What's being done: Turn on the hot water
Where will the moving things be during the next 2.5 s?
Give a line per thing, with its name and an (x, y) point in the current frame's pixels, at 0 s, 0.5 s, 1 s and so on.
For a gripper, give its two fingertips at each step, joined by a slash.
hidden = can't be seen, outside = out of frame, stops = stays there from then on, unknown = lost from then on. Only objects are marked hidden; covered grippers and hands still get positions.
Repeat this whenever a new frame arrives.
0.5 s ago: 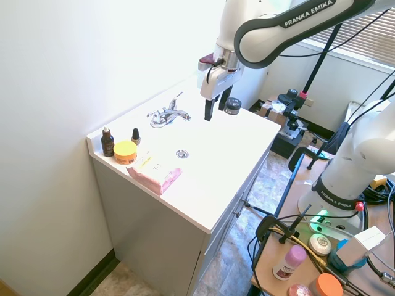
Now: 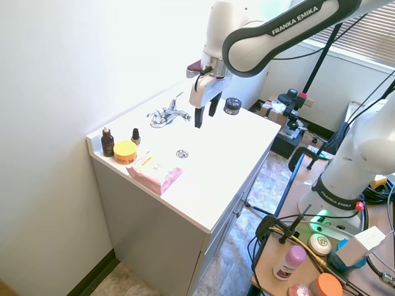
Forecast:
black two-finger gripper: (198, 127)/(211, 115) (153, 126)/(170, 118) (139, 125)/(159, 117) (126, 121)/(146, 115) (127, 120)/(147, 113) (135, 125)/(154, 119)

